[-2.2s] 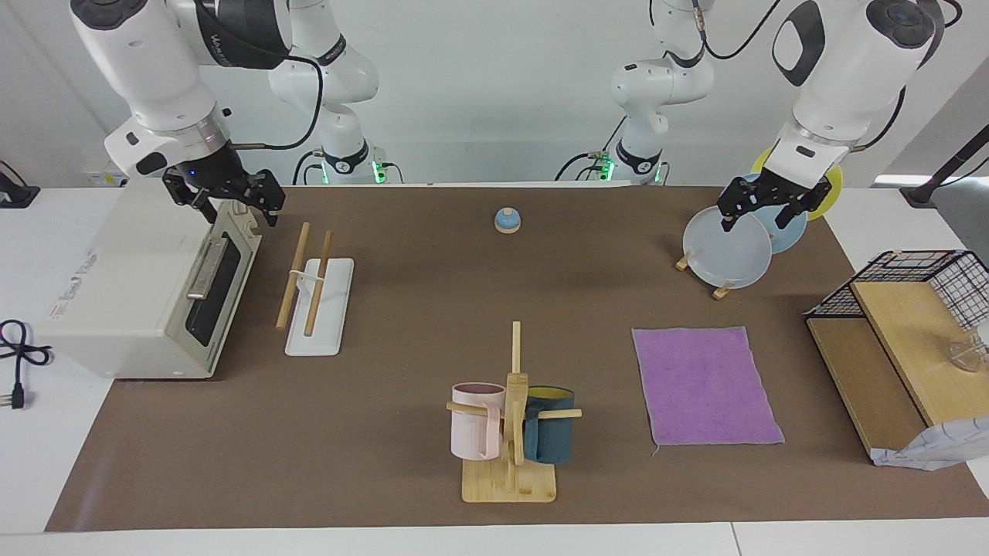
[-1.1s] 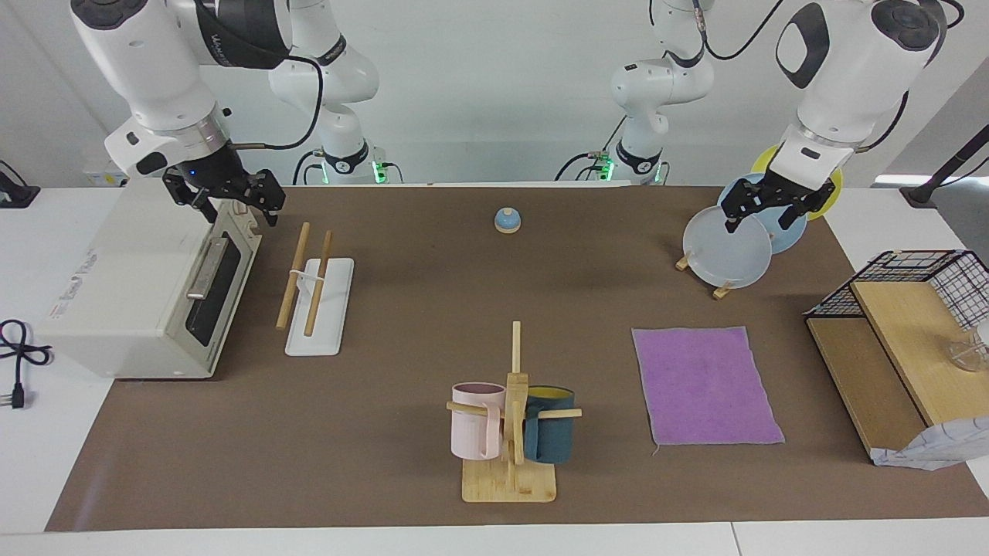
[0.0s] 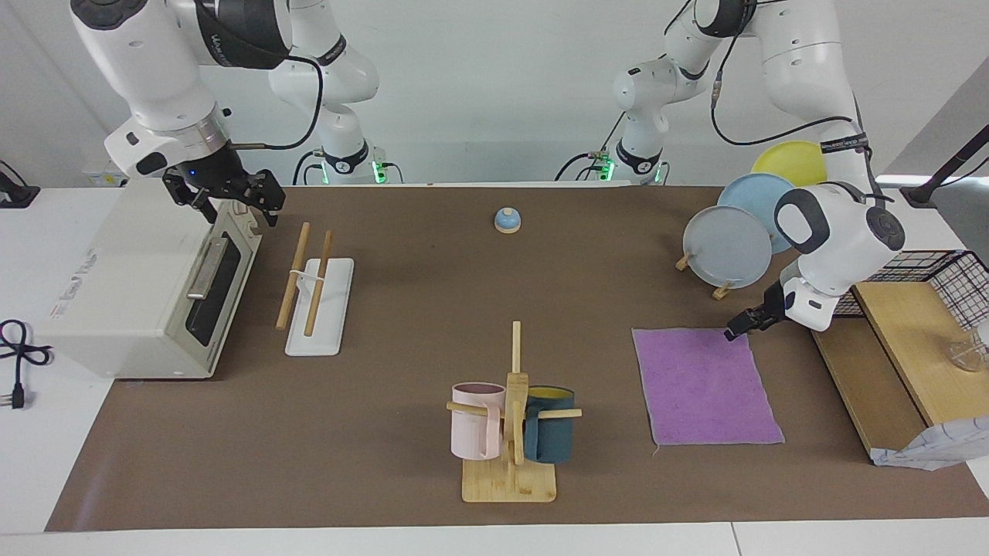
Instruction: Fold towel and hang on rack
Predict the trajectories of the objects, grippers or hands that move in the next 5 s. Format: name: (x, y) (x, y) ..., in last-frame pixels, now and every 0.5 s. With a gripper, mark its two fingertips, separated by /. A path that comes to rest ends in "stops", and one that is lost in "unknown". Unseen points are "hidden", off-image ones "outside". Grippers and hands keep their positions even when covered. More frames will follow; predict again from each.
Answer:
purple and grey towel: (706, 385) (706, 385) (706, 385) (706, 385) (706, 385) (706, 385) (703, 386) (689, 385) (670, 379) stops
robot's left gripper: (731, 338)/(761, 328) (728, 336)/(750, 328) (737, 337)/(753, 330) (736, 338)/(747, 332) (737, 337)/(745, 333) (740, 336)/(740, 335) (738, 337)/(738, 336) (671, 328)/(672, 328) (647, 329)/(648, 329) (654, 333)/(655, 333) (642, 331)/(642, 331)

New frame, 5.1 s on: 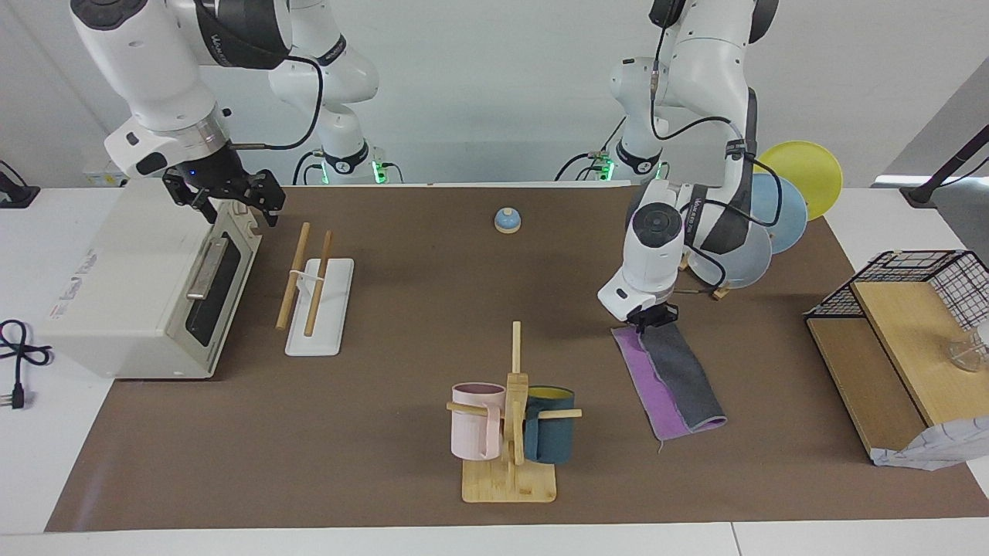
purple and grey towel: (669, 378) (668, 378) (668, 378) (668, 378) (668, 378) (667, 378) (666, 375) (667, 348) (662, 310) (633, 283) (609, 271)
robot's left gripper: (640, 331)/(641, 331) (624, 325)/(646, 327) (665, 325)/(704, 327) (667, 334)/(697, 336) (668, 344)/(689, 345) (675, 346)/(677, 346) (674, 344)/(675, 344) (687, 318)/(688, 317) (677, 294)/(677, 294) (644, 258)/(644, 257) (605, 242)/(605, 242)
robot's right gripper: (215, 219)/(271, 222) (215, 219)/(271, 222) (215, 219)/(271, 222) (215, 219)/(271, 222) (215, 219)/(271, 222) (215, 219)/(271, 222) (219, 219)/(276, 222) (273, 222)/(319, 223) (359, 215)/(383, 227) (436, 209)/(437, 234) (505, 206)/(505, 233)

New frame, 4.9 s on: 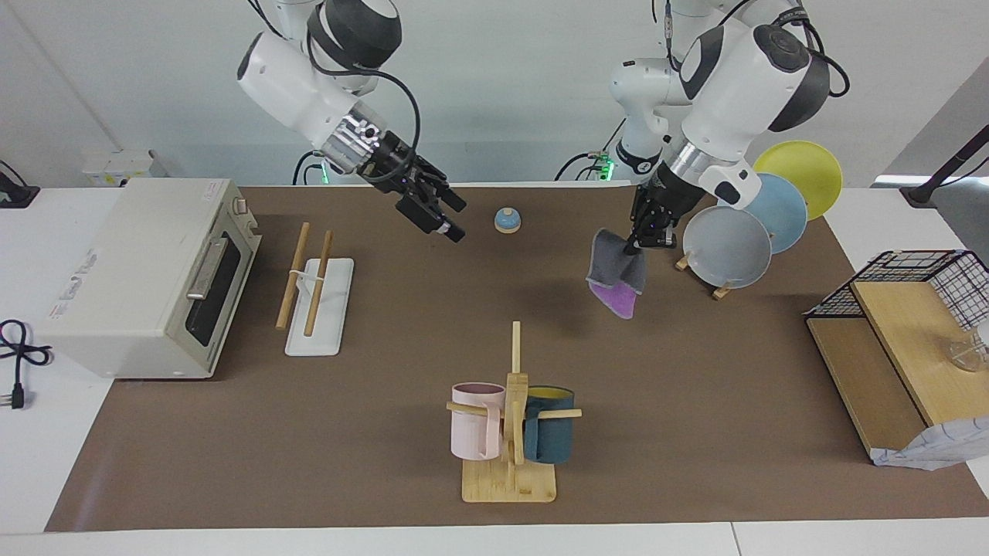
purple and grey towel: (617, 273) (572, 261) (558, 259) (559, 259) (551, 263) (518, 279) (451, 278) (326, 289) (306, 289) stops
robot's left gripper: (613, 245)/(613, 244) (574, 235)/(573, 235) (566, 232)/(566, 232) (566, 232)/(566, 232) (566, 232)/(565, 232) (572, 240)/(552, 218) (614, 257)/(587, 221) (696, 282)/(686, 245) (729, 280)/(752, 257) (744, 255)/(787, 246) (735, 228)/(783, 221)
robot's right gripper: (496, 206)/(495, 233) (543, 211)/(549, 234) (537, 230)/(544, 252) (540, 242)/(543, 249) (543, 243)/(543, 244) (517, 246)/(517, 246) (428, 255)/(429, 255) (286, 269)/(287, 269) (238, 268)/(239, 268) (241, 266)/(248, 266) (230, 265)/(250, 264)

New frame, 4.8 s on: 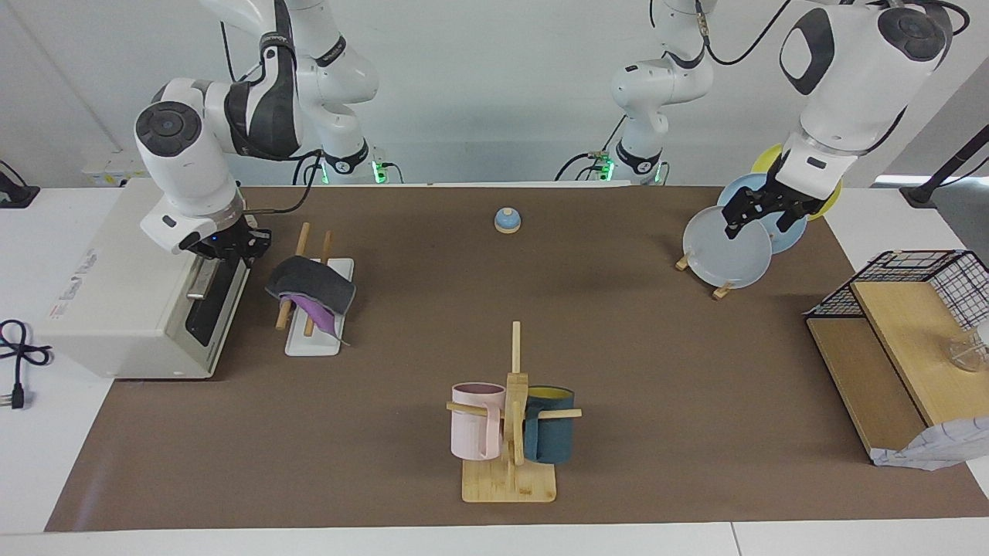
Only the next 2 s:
robot's right gripper: (232, 265)/(248, 264) (208, 263)/(257, 261) (206, 241)/(264, 238) stops

